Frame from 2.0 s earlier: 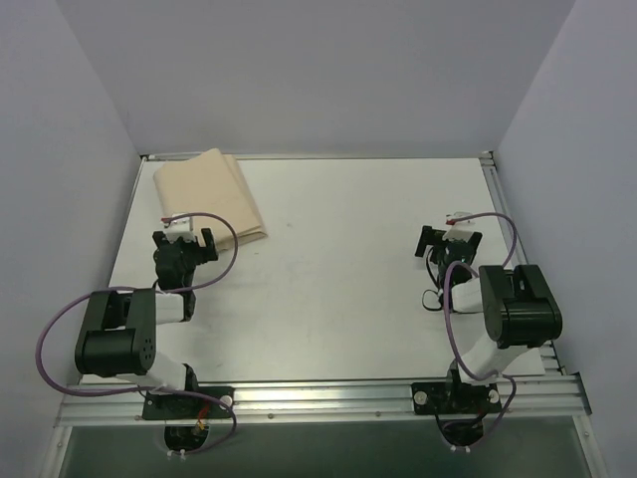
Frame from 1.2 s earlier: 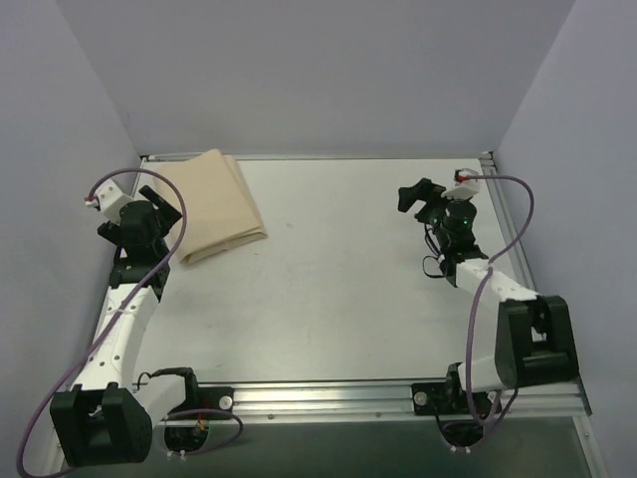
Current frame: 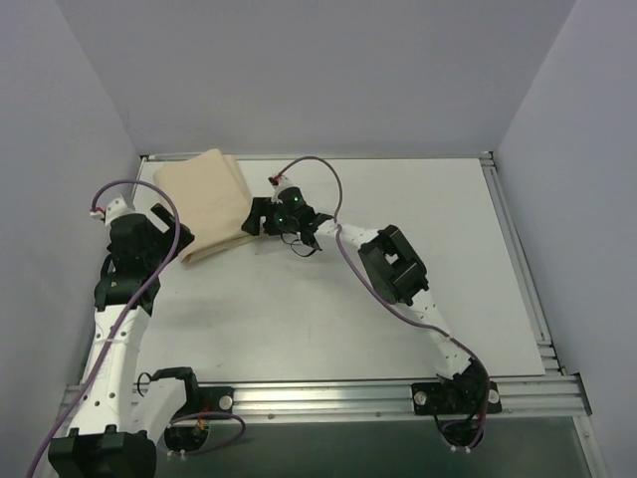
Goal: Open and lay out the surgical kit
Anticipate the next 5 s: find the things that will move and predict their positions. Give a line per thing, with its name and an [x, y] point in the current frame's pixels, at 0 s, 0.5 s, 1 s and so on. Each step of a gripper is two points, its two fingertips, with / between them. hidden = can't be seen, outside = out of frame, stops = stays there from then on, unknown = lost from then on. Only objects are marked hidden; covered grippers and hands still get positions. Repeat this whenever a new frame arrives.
beige wrap cloth: [209, 205] [215, 205] [307, 213] [315, 214] [316, 214] [316, 214] [316, 214] [315, 214] [315, 215] [314, 215] [306, 213]
robot's left gripper: [159, 249]/[186, 228] [167, 245]/[191, 226] [217, 244]/[225, 239] [255, 236]/[266, 231] [263, 241]/[281, 236] [266, 246]/[285, 242] [273, 246]/[288, 243] [282, 242]/[301, 241] [307, 239]/[334, 245] [320, 232]/[335, 235] [278, 215]/[278, 215]
robot's right gripper: [243, 227]/[262, 225] [262, 226]/[265, 226] [356, 233]/[359, 234] [345, 252]/[353, 254] [340, 239]/[365, 242] [343, 244]/[363, 246] [348, 246]/[361, 247] [349, 241]/[351, 242] [332, 225]/[334, 226] [330, 221]/[332, 223] [340, 196]/[356, 204]

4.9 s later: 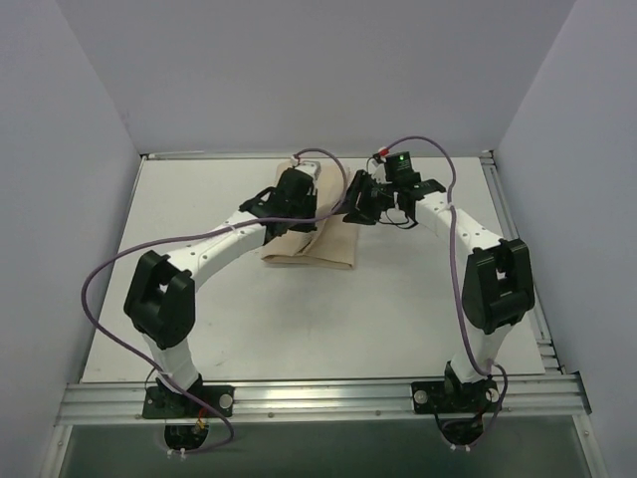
beige wrap cloth: [312, 214] [286, 209] [270, 220] [269, 221] [269, 221] [269, 221] [287, 219] [306, 220] [314, 223] [314, 223] [334, 221]
robot's left gripper: [312, 222]/[312, 222] [209, 219]/[209, 219] [169, 262]/[193, 248] [184, 262]/[204, 249] [190, 262]/[210, 249] [192, 262]/[212, 249] [198, 260]/[213, 251] [201, 258]/[217, 249] [220, 252]/[237, 245] stops
robot's right gripper: [334, 211]/[345, 219] [306, 212]/[324, 212] [271, 235]/[296, 226] [273, 236]/[293, 229] [273, 230]/[284, 226] [278, 227]/[281, 226] [330, 193]/[333, 192] [428, 209]/[459, 215] [370, 225]/[395, 224] [381, 232]/[386, 232] [455, 213]/[457, 213]

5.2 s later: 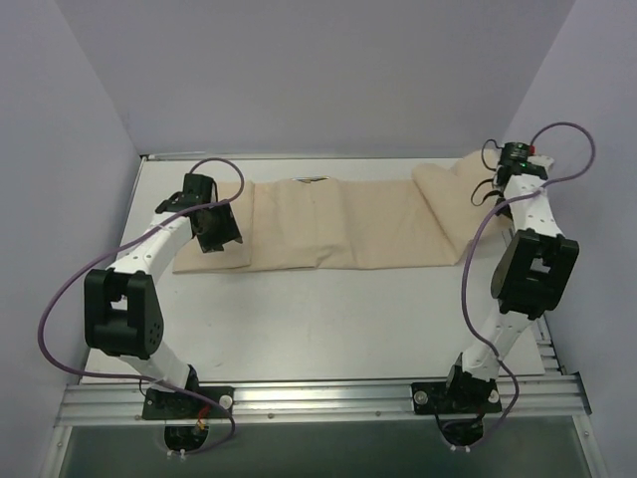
beige wrap cloth: [343, 220] [345, 224] [345, 224] [345, 224] [321, 222] [311, 224] stops
robot's left gripper: [224, 248]/[241, 241] [227, 248]/[247, 241] [239, 252]/[258, 249] [244, 256]/[244, 256] [105, 225]/[109, 224] [140, 218]/[164, 214] [205, 247]/[205, 247] [198, 253]/[198, 253] [207, 248]/[208, 248] [211, 246]/[213, 245] [213, 246]/[215, 245]
robot's right gripper: [515, 219]/[517, 220] [464, 196]/[493, 204] [412, 202]/[439, 211] [419, 193]/[446, 204] [400, 197]/[427, 207] [403, 198]/[430, 207] [440, 210]/[447, 213] [466, 182]/[495, 194] [445, 178]/[475, 188] [437, 170]/[467, 176] [447, 174]/[452, 175]

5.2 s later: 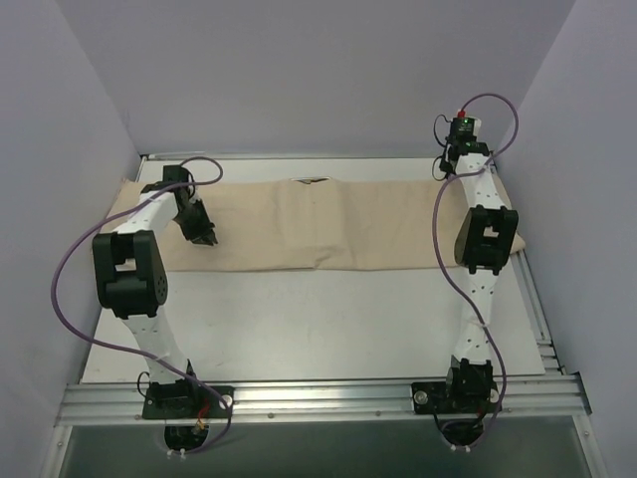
beige wrap cloth: [311, 224] [311, 224] [316, 229] [325, 237] [325, 237] [325, 237] [327, 239] [330, 249] [332, 256] stops
robot's left gripper: [214, 243]/[216, 242] [218, 226]/[224, 223] [219, 224]/[225, 221] [219, 225]/[227, 219] [218, 230]/[227, 224] [216, 237]/[225, 230] [208, 229]/[223, 216] [199, 251]/[216, 236] [194, 246]/[215, 230] [225, 224]/[245, 212] [238, 226]/[243, 223]
robot's right gripper: [448, 170]/[451, 171] [453, 184]/[455, 186] [460, 270]/[483, 286] [344, 195]/[375, 198] [303, 211]/[328, 202] [306, 207]/[315, 203] [305, 230]/[308, 229] [330, 301]/[332, 300] [319, 323]/[344, 306] [344, 243]/[381, 237] [360, 234]/[398, 231]

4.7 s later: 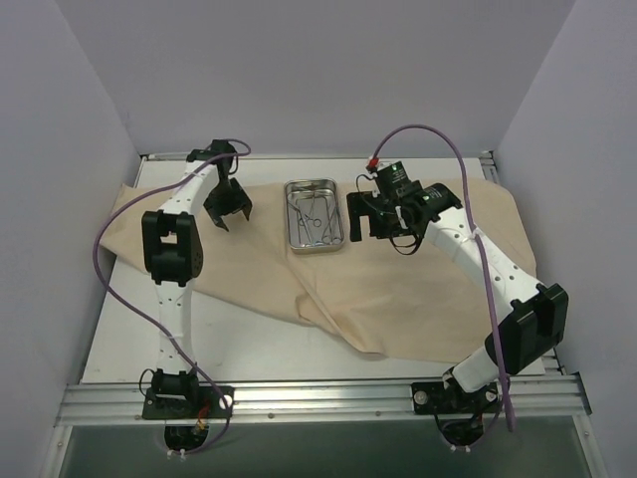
beige wrap cloth: [333, 260] [333, 260] [333, 260] [333, 260] [333, 260] [334, 260] [333, 264] [316, 280] stops
robot's left gripper: [228, 230]/[247, 220] [235, 228]/[239, 227] [226, 219]/[246, 210] [232, 219]/[250, 212] [238, 221]/[243, 219] [226, 230]/[226, 230] [176, 287]/[176, 287] [108, 308]/[129, 284] [159, 281]/[166, 274] [190, 225]/[216, 214] [195, 228]/[218, 221]
robot's right gripper: [352, 237]/[390, 233] [362, 234]/[399, 231] [362, 236]/[399, 232] [370, 231]/[408, 230] [377, 232]/[414, 232] [373, 233]/[410, 232] [350, 243]/[384, 239] [341, 250]/[376, 244] [353, 240]/[386, 239] [388, 217]/[422, 224] [393, 221]/[424, 227]

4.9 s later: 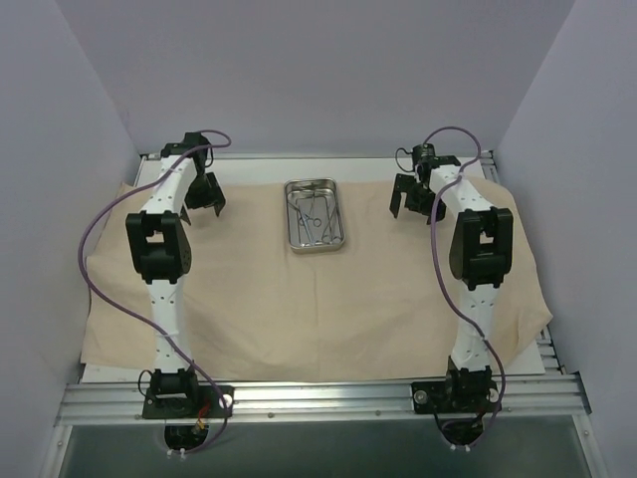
beige wrap cloth: [316, 282] [316, 276] [318, 265] [318, 259] [318, 259] [318, 259] [319, 260] [320, 259] stops
steel tray with surgical instruments: [314, 214] [318, 210] [323, 200] [325, 195] stops
robot's left gripper: [191, 224]/[216, 217] [204, 224]/[225, 217] [214, 204]/[231, 193] [205, 203]/[224, 189] [218, 237]/[232, 228] stops
robot's right gripper: [395, 217]/[428, 223] [392, 215]/[423, 221] [401, 199]/[430, 207] [404, 200]/[434, 210] [483, 254]/[488, 257] [506, 285]/[509, 286] [539, 300]/[542, 300] [504, 289]/[507, 288] [542, 338]/[545, 337] [523, 223]/[543, 224] [458, 195]/[491, 194]

